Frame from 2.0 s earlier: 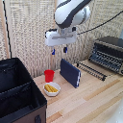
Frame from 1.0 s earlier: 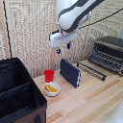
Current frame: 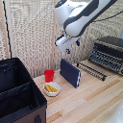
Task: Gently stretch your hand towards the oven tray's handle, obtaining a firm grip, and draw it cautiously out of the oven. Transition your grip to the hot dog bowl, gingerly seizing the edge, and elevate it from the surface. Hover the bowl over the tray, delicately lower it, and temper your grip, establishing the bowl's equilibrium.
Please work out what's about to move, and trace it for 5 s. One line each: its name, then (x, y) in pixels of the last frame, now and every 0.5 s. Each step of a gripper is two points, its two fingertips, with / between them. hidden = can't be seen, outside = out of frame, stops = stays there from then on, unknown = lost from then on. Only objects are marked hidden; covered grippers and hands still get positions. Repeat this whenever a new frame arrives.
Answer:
gripper: (78, 45)/(70, 52) (85, 44)/(77, 52) (90, 44)/(83, 52) (94, 44)/(88, 52) (98, 45)/(93, 53) (102, 46)/(97, 55) (103, 47)/(98, 56) (105, 50)/(100, 58) (109, 52)/(104, 60) (111, 54)/(106, 61) (110, 56)/(108, 59)

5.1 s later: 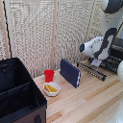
dark metal oven tray: (112, 54) (112, 54) (111, 54) (108, 56) (106, 57) stops
gripper: (110, 57)/(109, 58) (109, 57)/(109, 57) (106, 58)/(105, 58) (101, 59)/(101, 60) (100, 60)/(99, 62) (98, 55)/(94, 63) (97, 46)/(92, 54) (95, 38)/(89, 47) (95, 33)/(87, 42) (93, 31)/(85, 40) (88, 33)/(78, 41)

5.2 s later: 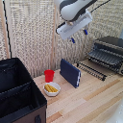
gripper: (85, 35)/(74, 42) (76, 40)/(65, 45) (68, 49)/(57, 53) (62, 60)/(50, 64) (61, 65)/(50, 69) (59, 71)/(48, 73) (64, 73)/(52, 76) (69, 76)/(57, 79) (68, 82)/(57, 84) (67, 85)/(57, 88) (64, 88)/(60, 89)

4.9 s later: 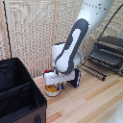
white bowl with hot dog: (52, 89) (52, 87) (51, 84) (49, 73) (49, 58) (53, 43) (60, 35) (70, 33) (80, 33) (89, 35) (97, 40)
gripper: (64, 88)/(59, 89) (61, 86)/(60, 86) (60, 80)/(59, 80) (58, 70)/(58, 70) (58, 55)/(57, 55) (61, 41)/(60, 41) (68, 31)/(68, 31) (79, 31)/(79, 31) (87, 30)/(87, 30) (97, 32)/(96, 32) (106, 38)/(105, 38)

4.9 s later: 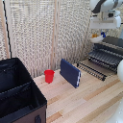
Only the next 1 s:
white bowl with hot dog: (97, 38) (100, 44) (102, 50)
gripper: (105, 36)/(104, 36) (108, 43)/(108, 43) (111, 48)/(110, 48)

